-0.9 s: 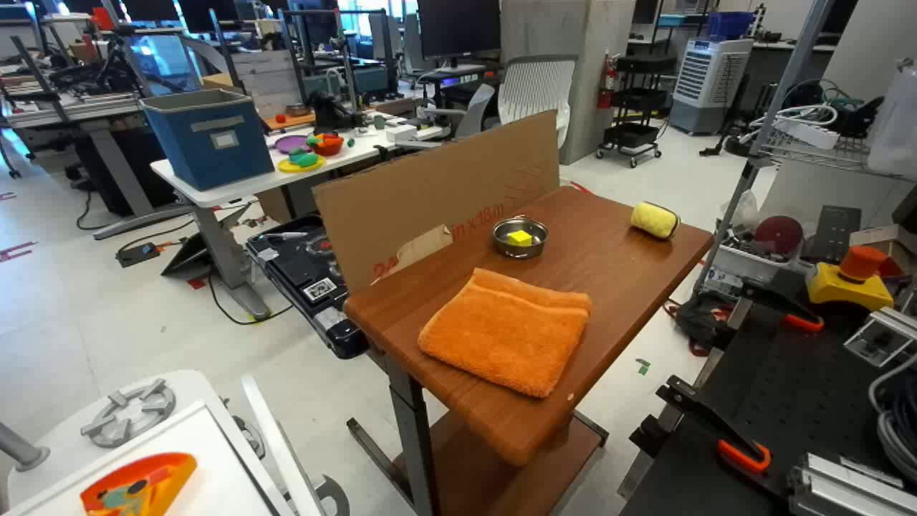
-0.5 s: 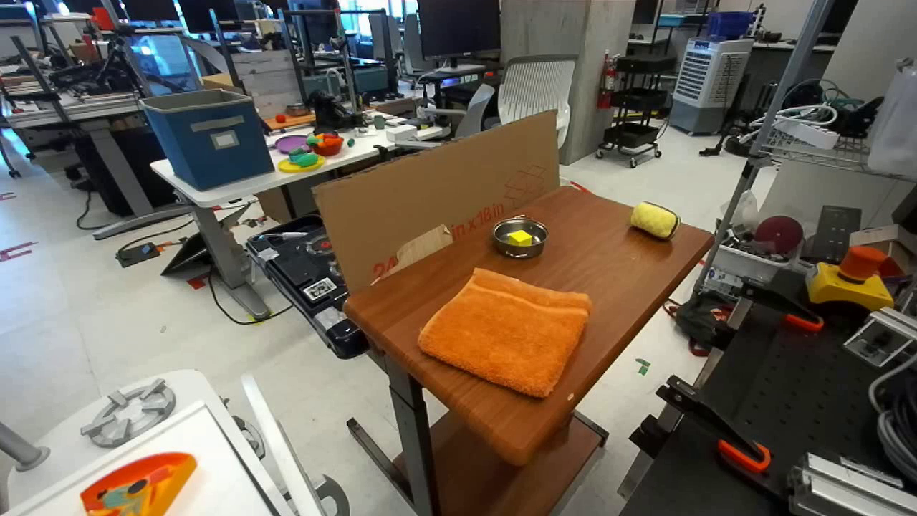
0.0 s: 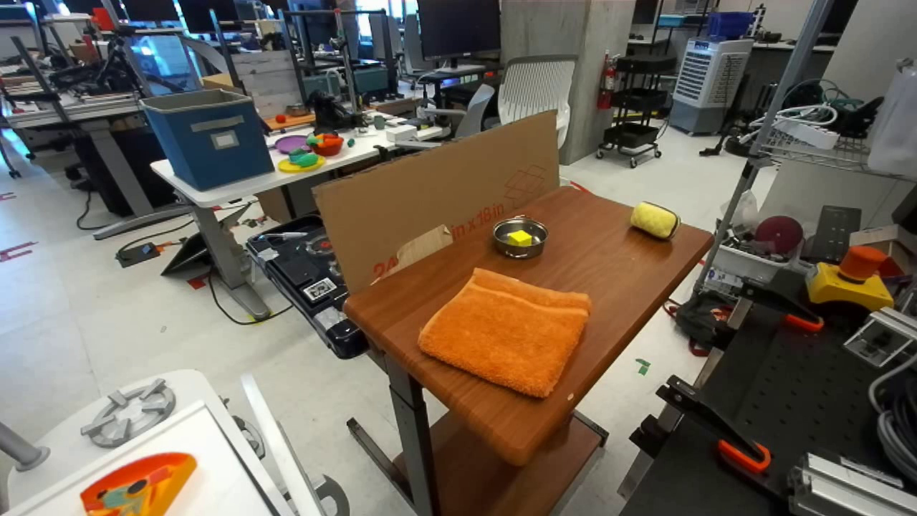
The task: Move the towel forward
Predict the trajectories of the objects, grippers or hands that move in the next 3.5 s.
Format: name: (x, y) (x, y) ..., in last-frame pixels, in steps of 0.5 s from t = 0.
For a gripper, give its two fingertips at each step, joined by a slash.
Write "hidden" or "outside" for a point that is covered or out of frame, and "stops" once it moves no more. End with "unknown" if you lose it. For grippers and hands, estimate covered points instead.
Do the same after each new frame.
orange towel: (506, 331) (506, 331) (502, 329) (498, 327) (494, 325) (465, 322) (435, 319) (407, 315)
robot gripper: outside (748, 205)/(768, 199) (675, 255)/(694, 244) (597, 308)/(614, 293) (519, 361)/(534, 341) (489, 334)/(509, 314) (459, 306)/(484, 287) (431, 281)/(460, 262)

